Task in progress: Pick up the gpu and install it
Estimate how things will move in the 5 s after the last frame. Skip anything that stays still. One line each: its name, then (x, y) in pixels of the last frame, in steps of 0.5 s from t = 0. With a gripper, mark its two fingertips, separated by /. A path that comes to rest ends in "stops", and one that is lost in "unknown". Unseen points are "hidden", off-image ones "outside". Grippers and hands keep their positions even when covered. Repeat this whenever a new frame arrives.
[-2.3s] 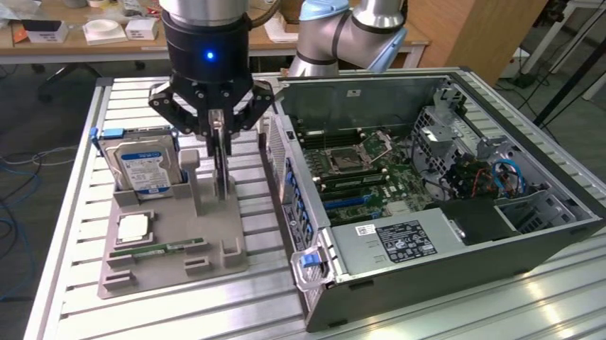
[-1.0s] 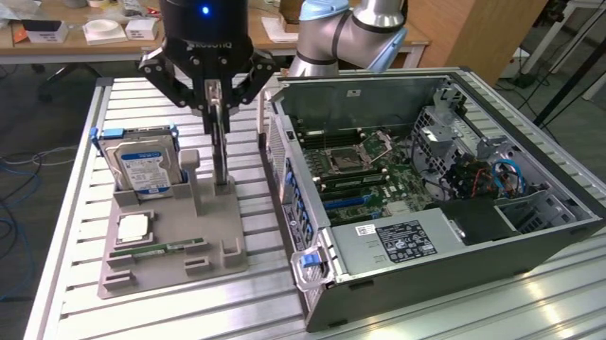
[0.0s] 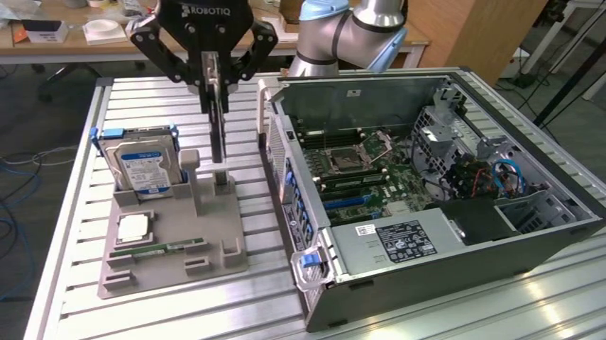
graphics card with black fan: (216, 113) (215, 110) (215, 110) (219, 110) (225, 110) (231, 109) (238, 109) (244, 109) (250, 108) (256, 108) (262, 107)
gripper: (222, 111)/(207, 111) (222, 107)/(207, 107) (222, 107)/(207, 107) (224, 107)/(209, 107) (231, 106)/(216, 107) (237, 106)/(223, 106) (243, 106)/(228, 106) (249, 105)/(234, 106) (254, 105)/(240, 105) (260, 105)/(246, 105) (265, 104)/(252, 105)

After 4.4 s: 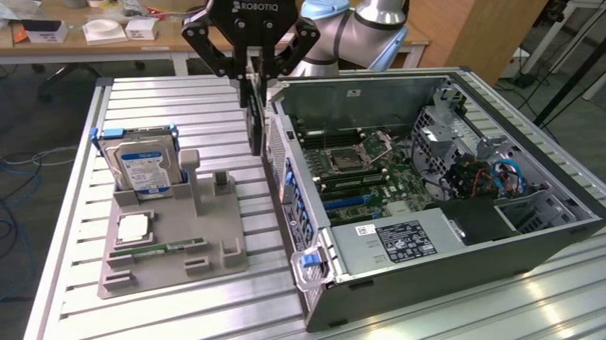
graphics card with black fan: (255, 108) (261, 107) (267, 107) (272, 106) (278, 106) (284, 105) (290, 105) (295, 104) (301, 104) (307, 104) (313, 103)
gripper: (259, 105)/(245, 105) (264, 104)/(250, 105) (270, 104)/(256, 104) (276, 103)/(263, 104) (283, 103)/(269, 104) (288, 103)/(274, 103) (293, 102)/(280, 103) (298, 102)/(285, 103) (303, 102)/(290, 102) (309, 101)/(297, 102) (315, 101)/(302, 102)

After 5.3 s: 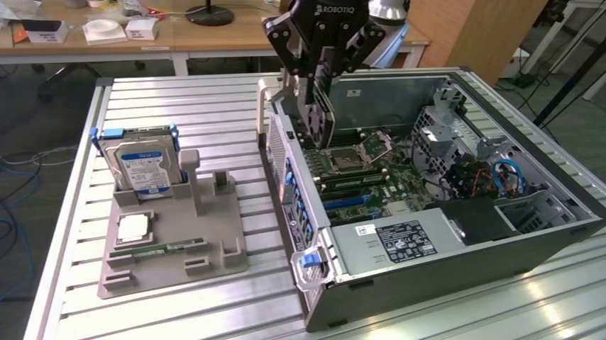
graphics card with black fan: (316, 103) (322, 102) (328, 102) (333, 101) (339, 101) (344, 101) (348, 100) (353, 100) (358, 99) (363, 99) (368, 98)
gripper: (318, 101)/(306, 101) (324, 100)/(312, 101) (330, 100)/(318, 101) (335, 100)/(323, 100) (340, 99)/(328, 100) (345, 99)/(334, 100) (350, 98)/(339, 99) (355, 98)/(344, 99) (360, 98)/(349, 99) (365, 97)/(354, 98) (370, 97)/(359, 98)

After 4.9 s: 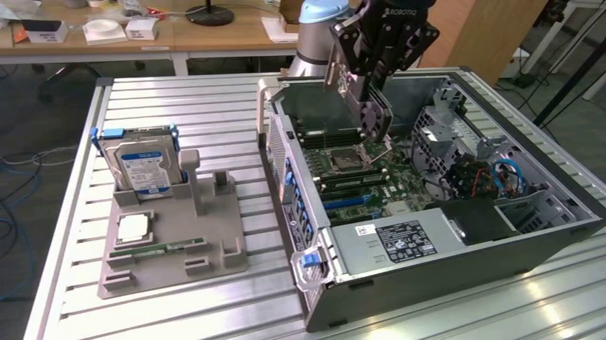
graphics card with black fan: (366, 98) (372, 98) (377, 98) (382, 97) (383, 97) (383, 97) (384, 97) (387, 97) (390, 97) stops
gripper: (369, 97)/(358, 98) (374, 97)/(364, 98) (381, 96)/(370, 97) (386, 96)/(375, 97) (386, 96)/(376, 97) (387, 96)/(376, 97) (389, 96)/(378, 97) (392, 95)/(382, 96) (396, 95)/(386, 96) (399, 95)/(389, 96) (402, 95)/(392, 96)

